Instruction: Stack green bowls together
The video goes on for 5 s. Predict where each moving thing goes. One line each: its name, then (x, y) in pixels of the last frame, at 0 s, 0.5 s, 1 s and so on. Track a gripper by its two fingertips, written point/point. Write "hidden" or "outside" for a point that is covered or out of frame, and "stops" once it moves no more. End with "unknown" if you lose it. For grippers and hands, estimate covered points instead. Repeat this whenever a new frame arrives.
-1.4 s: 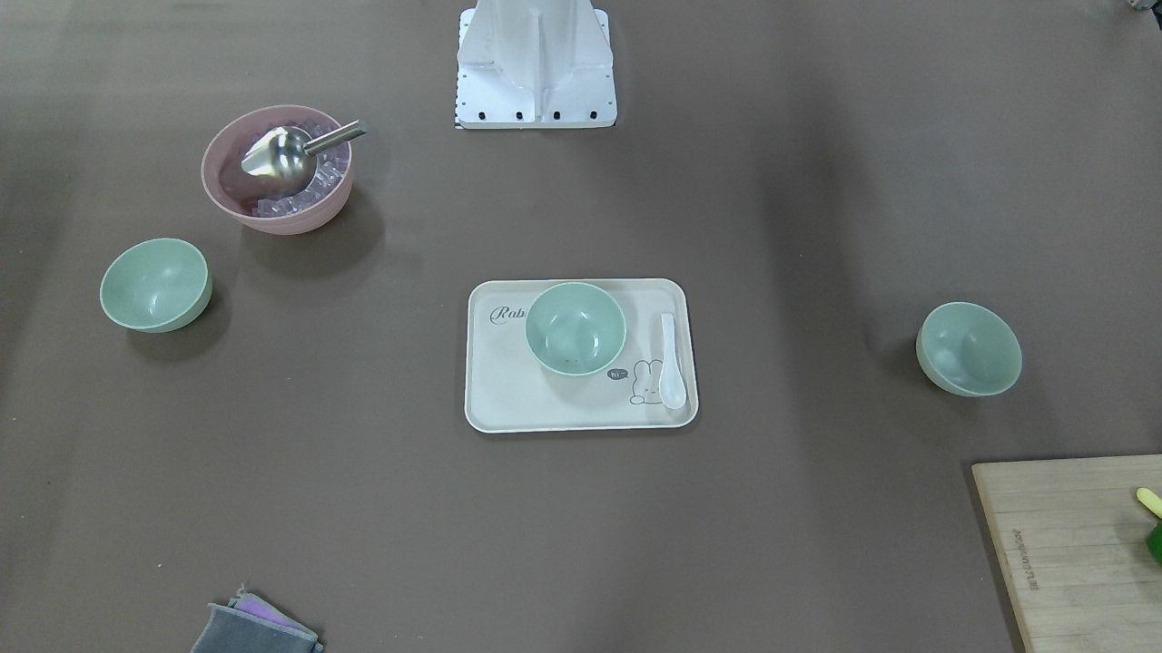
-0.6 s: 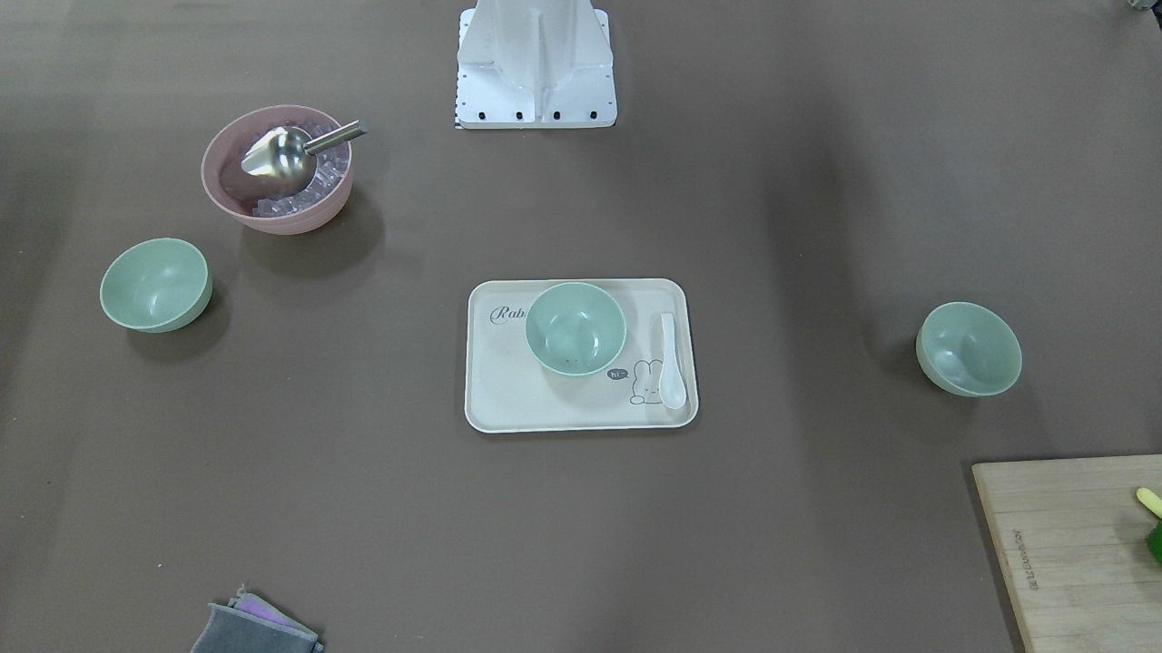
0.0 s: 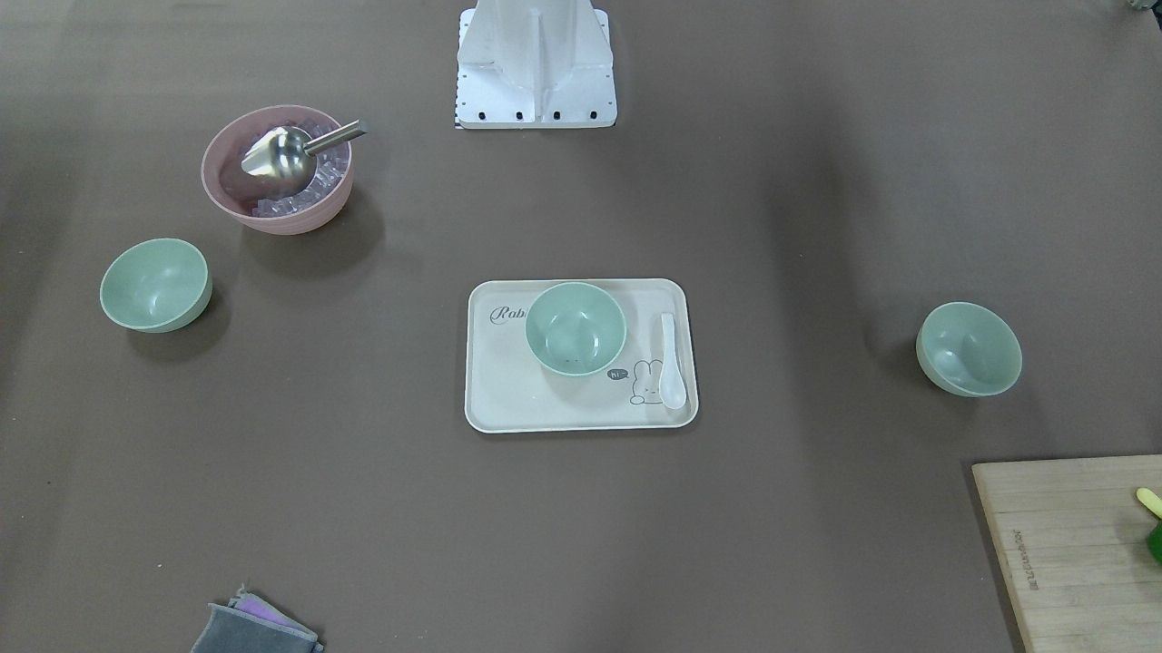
green bowl: (156, 285) (156, 285) (156, 285) (156, 285) (156, 285) (156, 285) (156, 285) (156, 285) (219, 308) (304, 322) (430, 313)
robot's left gripper: outside outside outside outside/(1100, 254) (1152, 270)/(1085, 268) (1150, 272)/(1084, 270) (1150, 272)/(1084, 270) (1150, 273)/(1084, 271) (1150, 275)/(1084, 273) (1151, 319)/(1084, 317) (1091, 356)/(1028, 353)
robot's right gripper: outside outside outside (68, 301)/outside (111, 287)/(44, 307) (118, 290)/(76, 303) (125, 293)/(86, 305) (115, 297)/(109, 299) (149, 308)/(146, 309) (248, 337)/(244, 338) (384, 318)/(381, 318)

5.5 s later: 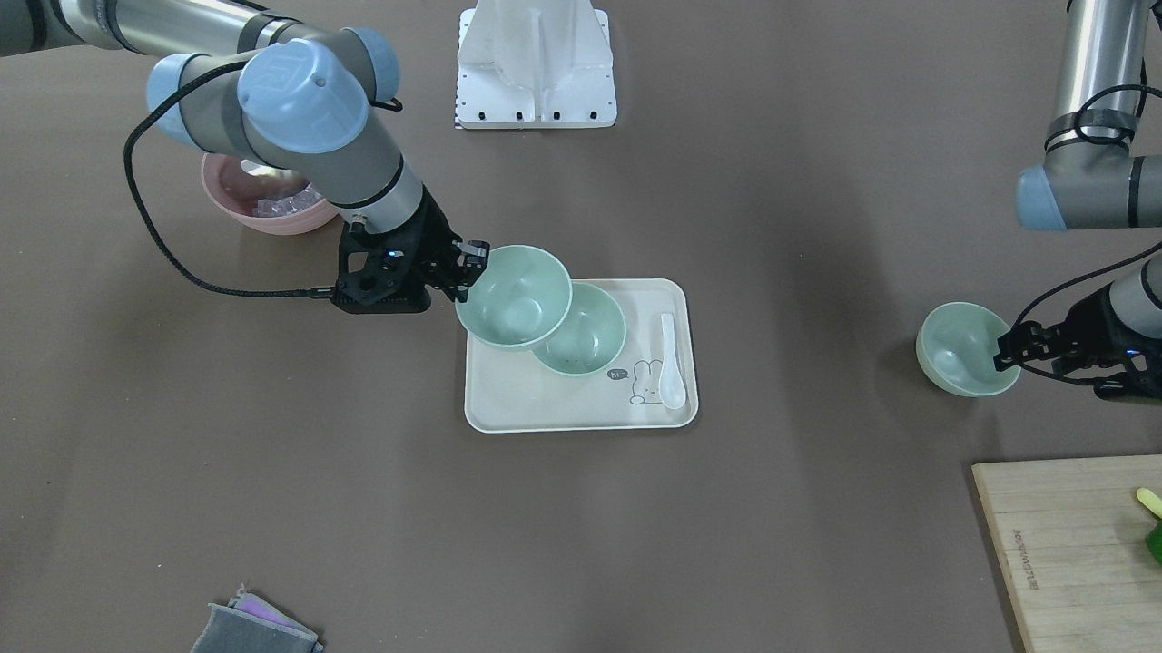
green bowl: (514, 298) (539, 294) (559, 294) (569, 300) (574, 306) (579, 312) (578, 316) stops
green bowl: (968, 350) (968, 350) (966, 353) (958, 360) (947, 357) (936, 354) (815, 335) (687, 316) (608, 307) (594, 312) (581, 317)
robot's left gripper: (1057, 368)/(1000, 362) (1041, 368)/(1005, 364) (1024, 364)/(1003, 362) (1011, 362)/(1009, 362) (1004, 362)/(1002, 361) (958, 356)/(956, 355) (856, 340)/(854, 340) (710, 314)/(708, 314) (651, 298)/(649, 298) (634, 292)/(631, 292) (633, 298)/(623, 296)
robot's right gripper: (463, 303)/(460, 303) (498, 296)/(495, 296) (511, 294)/(508, 294) (521, 308)/(518, 308) (532, 314)/(528, 314) (539, 315)/(524, 315) (530, 304)/(472, 306) (373, 333)/(306, 338) (236, 354)/(167, 362) (170, 358)/(98, 367) (156, 358)/(85, 367)

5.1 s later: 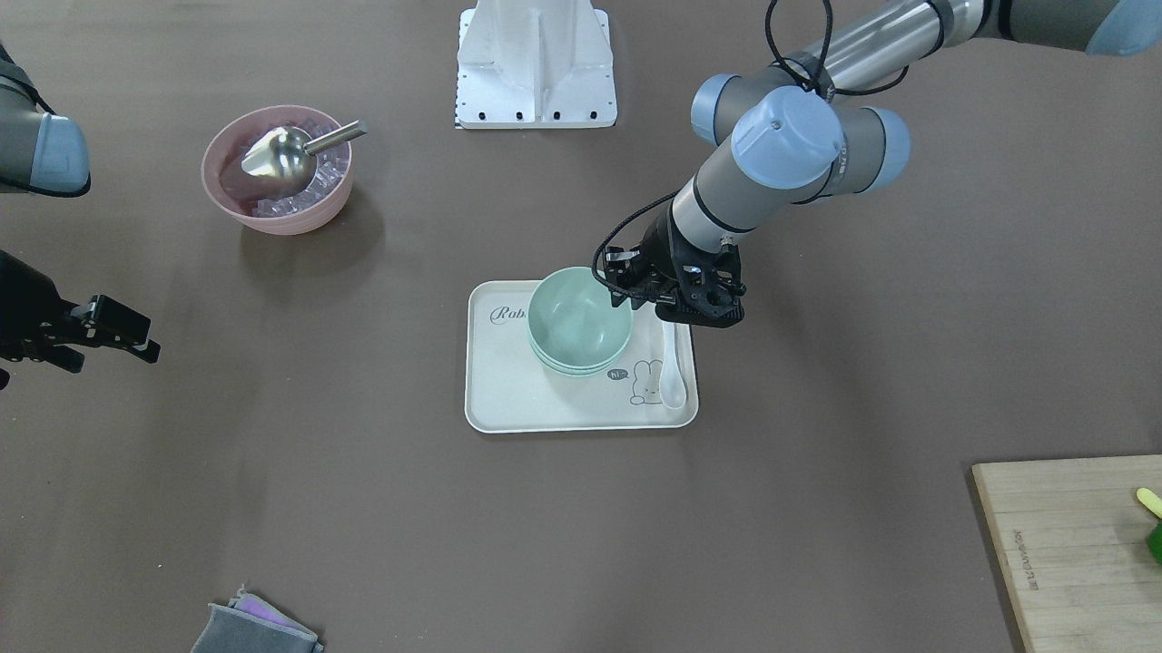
robot's left gripper: (634, 298)/(621, 297) (659, 303)/(601, 295) (770, 315)/(707, 308) (987, 300)/(914, 289) outside/(1118, 249) outside outside stops
robot's right gripper: (156, 358)/(84, 366) (149, 359)/(77, 368) (88, 363)/(10, 374) outside outside outside stops

